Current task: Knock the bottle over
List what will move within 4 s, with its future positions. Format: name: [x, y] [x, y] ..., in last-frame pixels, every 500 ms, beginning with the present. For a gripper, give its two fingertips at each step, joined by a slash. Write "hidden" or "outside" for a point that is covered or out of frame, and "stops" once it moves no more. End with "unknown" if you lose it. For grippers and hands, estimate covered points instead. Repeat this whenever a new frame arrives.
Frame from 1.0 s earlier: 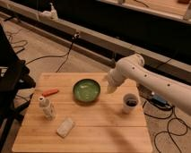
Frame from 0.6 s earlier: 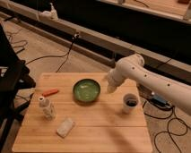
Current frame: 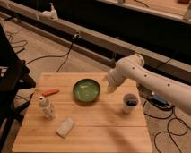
robot's right gripper: [108, 94]/[105, 80] [108, 93]/[105, 80] [106, 88]/[106, 85] [95, 89]/[95, 88] [71, 96]/[71, 95] [64, 99]/[63, 98] [62, 104]/[62, 103] [49, 113]/[47, 112] [41, 107]/[40, 106]

